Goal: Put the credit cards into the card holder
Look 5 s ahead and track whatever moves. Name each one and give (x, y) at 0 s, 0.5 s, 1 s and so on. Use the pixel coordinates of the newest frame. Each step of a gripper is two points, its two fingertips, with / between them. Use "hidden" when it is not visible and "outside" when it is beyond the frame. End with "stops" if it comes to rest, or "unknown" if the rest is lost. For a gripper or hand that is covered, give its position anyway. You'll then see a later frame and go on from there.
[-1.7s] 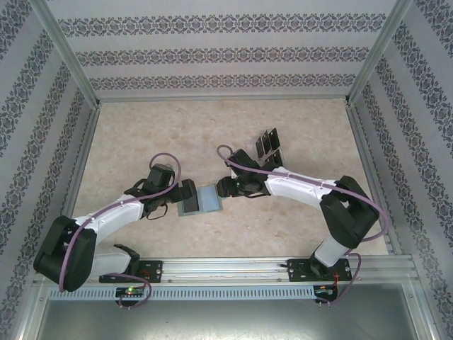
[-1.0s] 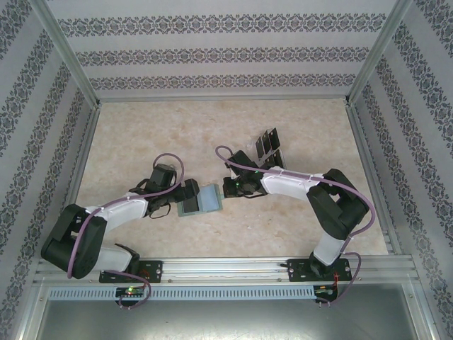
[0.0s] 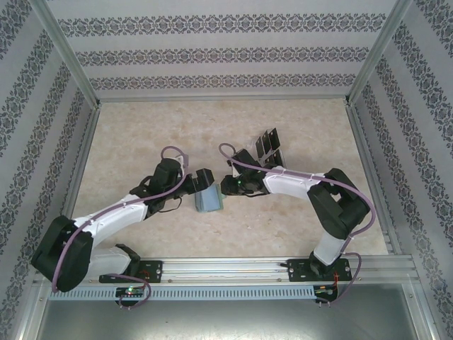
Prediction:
robot's left gripper: (194, 183)/(212, 177) (214, 186)/(233, 181) (207, 170)/(227, 164) (169, 167)/(190, 156) (168, 196)/(188, 186) (187, 194)/(206, 185) (209, 189)/(229, 182) (213, 189)/(233, 182) (211, 190)/(230, 182) stops
robot's right gripper: (224, 189)/(230, 189) (248, 180)/(255, 181) (233, 195)/(238, 195) (218, 200)/(224, 200) (222, 194)/(228, 194) (228, 190)/(234, 190) (232, 195)/(236, 195) (227, 201)/(228, 201) (223, 202)/(223, 202) (220, 201)/(221, 201) (217, 204)/(218, 204)

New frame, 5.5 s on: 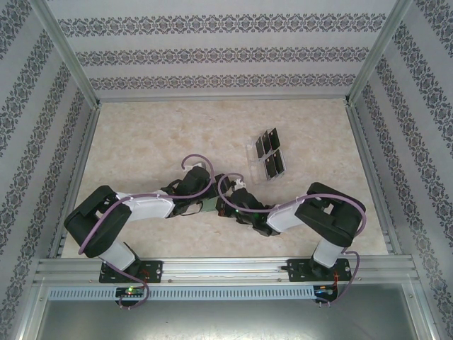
robot's left gripper: (208, 190)/(227, 182) (205, 185)/(225, 177) (182, 181)/(205, 176) (179, 188)/(202, 186) (179, 192)/(202, 191) stops
robot's right gripper: (217, 202)/(217, 202) (216, 206)/(217, 206) (216, 206)/(217, 206) (216, 206)/(217, 206) (216, 206)/(216, 206) (223, 179)/(231, 181) (225, 189)/(233, 189) (224, 192)/(229, 191) stops

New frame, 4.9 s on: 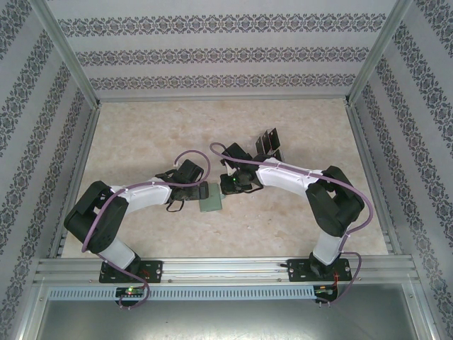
robot's left gripper: (179, 192)/(202, 191) (179, 192)/(202, 191) (179, 192)/(202, 191) (179, 192)/(202, 191) (179, 192)/(202, 191) (179, 192)/(202, 191) (179, 193)/(202, 191) (170, 197)/(192, 188) (162, 204)/(182, 190) (155, 207)/(173, 191) (156, 208)/(174, 193)
robot's right gripper: (225, 190)/(227, 190) (222, 189)/(222, 189) (216, 190)/(217, 190) (213, 194)/(213, 194) (212, 194)/(213, 194) (212, 195)/(212, 195) stops

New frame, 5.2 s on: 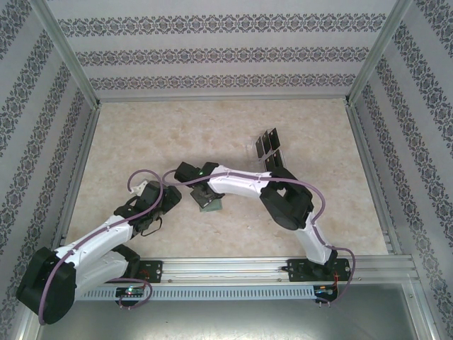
robot's left gripper: (156, 209)/(175, 194) (157, 203)/(178, 191) (167, 194)/(190, 188) (172, 195)/(194, 191) (171, 201)/(193, 198) (174, 206)/(196, 205) stops

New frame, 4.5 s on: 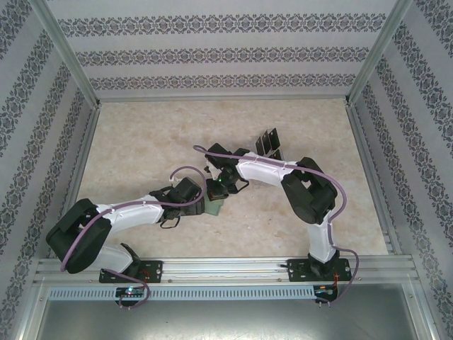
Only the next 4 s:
robot's left gripper: (177, 206)/(199, 205) (177, 206)/(199, 205) (177, 206)/(199, 205) (177, 206)/(199, 205) (177, 206)/(199, 205) (177, 206)/(199, 204) (180, 203)/(205, 201) (136, 160)/(163, 152) (122, 164)/(149, 163)
robot's right gripper: (212, 200)/(212, 200) (213, 200)/(213, 200) (212, 197)/(213, 197) (212, 198)/(212, 198) (212, 199)/(213, 199) (206, 195)/(214, 195) (215, 150)/(235, 152) (296, 134)/(320, 145) (311, 149)/(337, 157)

